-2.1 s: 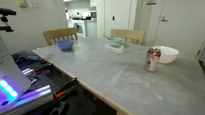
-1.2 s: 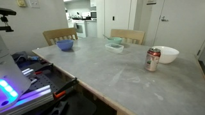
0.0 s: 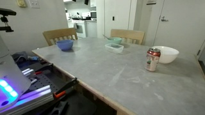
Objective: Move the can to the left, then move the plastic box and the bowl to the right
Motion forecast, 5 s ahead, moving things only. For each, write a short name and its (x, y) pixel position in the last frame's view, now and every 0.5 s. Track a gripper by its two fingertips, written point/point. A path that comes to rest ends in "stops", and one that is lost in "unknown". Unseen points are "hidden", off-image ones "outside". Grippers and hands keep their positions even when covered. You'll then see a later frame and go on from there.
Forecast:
gripper: (87, 4)/(75, 1) (106, 7)/(93, 4) (124, 10)/(109, 7) (139, 20)/(124, 17) (154, 31)/(139, 28) (168, 35)/(150, 33) (174, 42)/(155, 40) (166, 48)/(150, 43) (161, 52)/(146, 46) (161, 53)/(146, 48) (161, 53)/(146, 48)

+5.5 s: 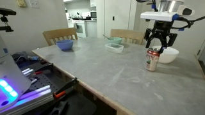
red and white soda can: (152, 59) (151, 59) (149, 58) (141, 49) (133, 39) (127, 32) (119, 28) (109, 25) (99, 27) (95, 31) (96, 35)
gripper: (161, 53)/(148, 48) (159, 53)/(149, 49) (157, 52)/(148, 49) (147, 42)/(139, 40) (138, 31)/(131, 31) (132, 24)/(125, 24) (122, 19)/(116, 20) (112, 18)/(106, 18) (102, 20)/(96, 20) (98, 24)/(92, 24) (98, 29)/(93, 29)

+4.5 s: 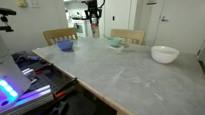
red and white soda can: (95, 31) (96, 35) (96, 38) (97, 42) stops
gripper: (98, 24)/(92, 24) (98, 29)/(93, 29) (99, 33)/(93, 33) (99, 37)/(94, 37) (101, 35)/(93, 35) (104, 30)/(95, 30) (113, 26)/(104, 27) (121, 28)/(111, 28) (125, 35)/(115, 34) (124, 43)/(114, 41) (121, 48)/(112, 45)

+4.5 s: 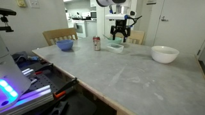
clear plastic box: (114, 48) (114, 48) (114, 48) (114, 48) (115, 49) (116, 48) (123, 47) (130, 48) (132, 52) (134, 55) (135, 57)
gripper: (124, 42)/(114, 40) (121, 47)/(112, 45) (122, 49)/(114, 45) (124, 51)/(117, 48) (122, 51)/(120, 50) (121, 50)/(121, 50) (127, 49)/(126, 49) (135, 53)/(135, 52) (135, 58)/(136, 58) (131, 59)/(132, 58) (130, 55)/(133, 51)

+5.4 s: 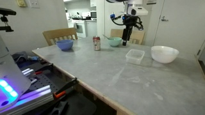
gripper: (125, 46)/(128, 41) (113, 34)/(114, 31) (100, 30)/(99, 27) (90, 28)/(89, 25) (81, 30)/(79, 27) (71, 32)/(68, 29) (66, 34)/(62, 32) (65, 39)/(60, 36) (69, 42)/(65, 38) (72, 44)/(68, 41) (72, 46)/(70, 44)

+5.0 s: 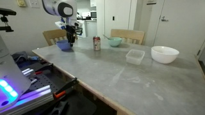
blue bowl: (65, 45) (67, 44) (69, 43) (72, 40) (76, 35) (82, 32) (91, 29) (102, 29) (114, 30) (125, 35) (134, 41)
gripper: (72, 46)/(70, 44) (71, 46)/(71, 46) (72, 46)/(72, 45) (75, 42)/(75, 41) (79, 36)/(79, 36) (85, 33)/(85, 33) (93, 30)/(93, 30) (104, 30)/(104, 30) (115, 31)/(115, 31) (126, 35)/(126, 35) (133, 43)/(133, 43)

